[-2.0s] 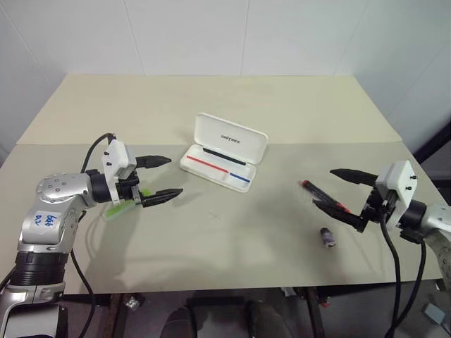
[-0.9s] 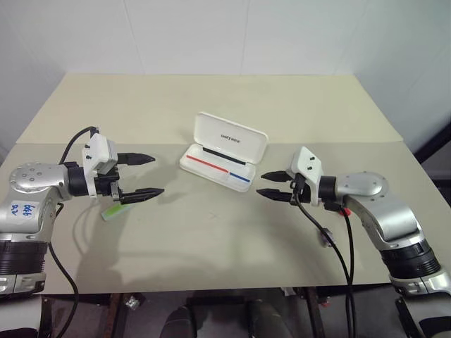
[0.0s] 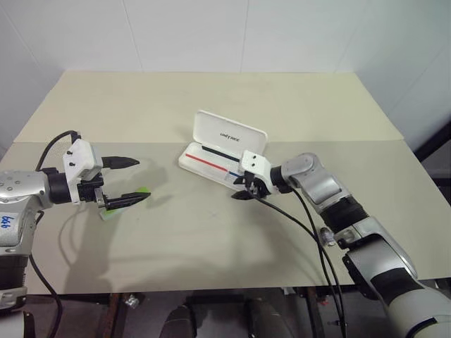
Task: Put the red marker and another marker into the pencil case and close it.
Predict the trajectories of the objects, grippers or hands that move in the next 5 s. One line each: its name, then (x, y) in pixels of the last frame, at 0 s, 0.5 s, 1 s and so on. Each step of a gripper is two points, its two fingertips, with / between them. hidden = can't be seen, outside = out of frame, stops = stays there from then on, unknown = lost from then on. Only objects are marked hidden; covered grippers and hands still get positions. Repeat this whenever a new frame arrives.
white pencil case: (224, 151) (217, 151) (238, 149) (239, 188) (239, 190) (239, 191) (239, 191) (240, 191) stops
left gripper: (140, 162)/(151, 194) (139, 162)/(150, 193) (153, 159)/(162, 192) (171, 162)/(178, 194) (176, 163)/(183, 194) (176, 162)/(184, 193) (177, 162)/(184, 193) (186, 162)/(192, 195) (209, 161)/(212, 197) stops
right gripper: (233, 183)/(231, 196) (233, 184)/(231, 189) (259, 182)/(257, 188) (268, 225)/(267, 231) (267, 220)/(266, 225) (264, 218)/(265, 226) (260, 211)/(265, 228) (280, 194)/(281, 220) (323, 172)/(311, 194) (324, 182)/(314, 198) (324, 189)/(317, 197)

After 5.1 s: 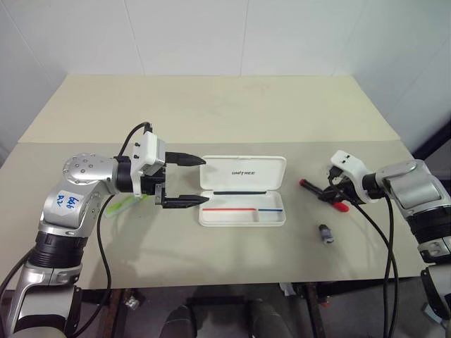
red and black marker: (324, 195) (300, 195) (270, 196) (246, 198) (242, 201) stops
green highlighter: (127, 204) (127, 204) (127, 204) (127, 204) (127, 204) (127, 204) (127, 204) (127, 204) (127, 204) (136, 203) (179, 196)
left gripper: (206, 163)/(209, 199) (194, 165)/(198, 200) (179, 168)/(184, 202) (171, 169)/(176, 203) (171, 168)/(177, 202) (172, 170)/(178, 204) (115, 179)/(125, 207) (119, 193)/(128, 217) (130, 194)/(138, 213) (139, 195)/(145, 207) (182, 188)/(185, 202)
right gripper: (323, 190)/(318, 197) (299, 190)/(295, 198) (268, 190)/(265, 201) (245, 190)/(243, 204) (236, 184)/(237, 208) (236, 188)/(239, 213) (265, 161)/(266, 199) (280, 139)/(278, 181) (279, 141)/(276, 183) (279, 142)/(277, 183) (280, 152)/(278, 189)

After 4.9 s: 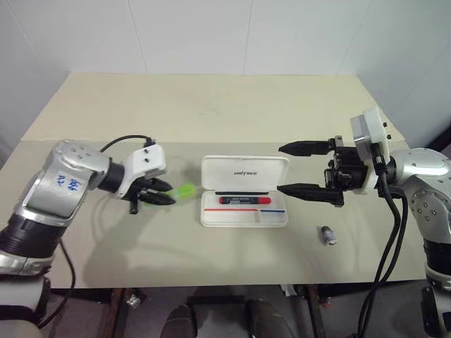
green highlighter: (169, 196) (216, 194) (229, 205) (234, 213) (235, 218) stops
left gripper: (173, 188)/(176, 202) (220, 187)/(223, 201) (233, 197)/(235, 211) (237, 205)/(239, 219) (235, 201)/(237, 224) (234, 175)/(230, 210) (216, 175)/(208, 212) (219, 176)/(211, 212) (220, 178)/(214, 215) (218, 178)/(214, 215) (214, 176)/(211, 214)
right gripper: (278, 149)/(276, 187) (288, 163)/(284, 198) (290, 163)/(285, 198) (290, 162)/(283, 197) (292, 159)/(285, 195) (300, 166)/(292, 199) (319, 192)/(310, 221) (339, 221)/(323, 242) (344, 227)/(324, 241) (331, 229)/(323, 235) (316, 224)/(311, 230)

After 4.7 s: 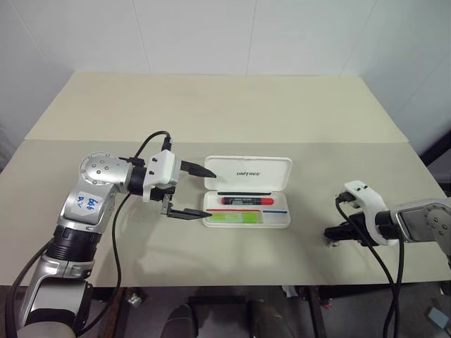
small purple-grey cylinder: (331, 237) (312, 228) (292, 220) (277, 215) (273, 215) (272, 216) (273, 216) (273, 216) (273, 216) (273, 216) (277, 217)
left gripper: (216, 177)/(213, 215) (213, 175)/(210, 214) (209, 174)/(206, 212) (206, 172)/(204, 212) (204, 172)/(203, 212) (202, 169)/(202, 208) (195, 165)/(195, 197) (184, 161)/(185, 182) (183, 160)/(183, 167) (190, 153)/(191, 155) (215, 160)/(215, 162)
right gripper: (328, 229)/(323, 234) (307, 222)/(303, 228) (287, 214)/(284, 221) (273, 209)/(270, 216) (267, 200)/(266, 219) (259, 189)/(262, 220) (267, 176)/(269, 210) (286, 160)/(283, 195) (295, 158)/(290, 194) (297, 167)/(291, 201) (294, 166)/(288, 201)

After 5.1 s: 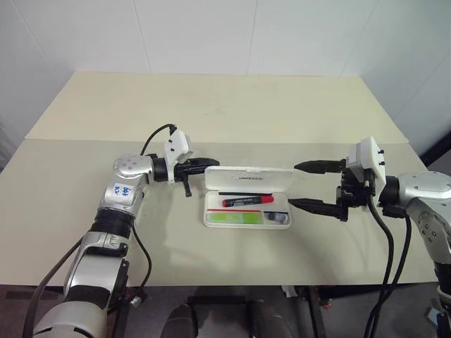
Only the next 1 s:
white pencil case: (248, 197) (248, 209) (248, 209)
left gripper: (219, 162)/(220, 165) (228, 205)/(229, 208) (220, 190)/(221, 193)
right gripper: (294, 166)/(288, 201) (290, 166)/(283, 199) (285, 165)/(277, 197)

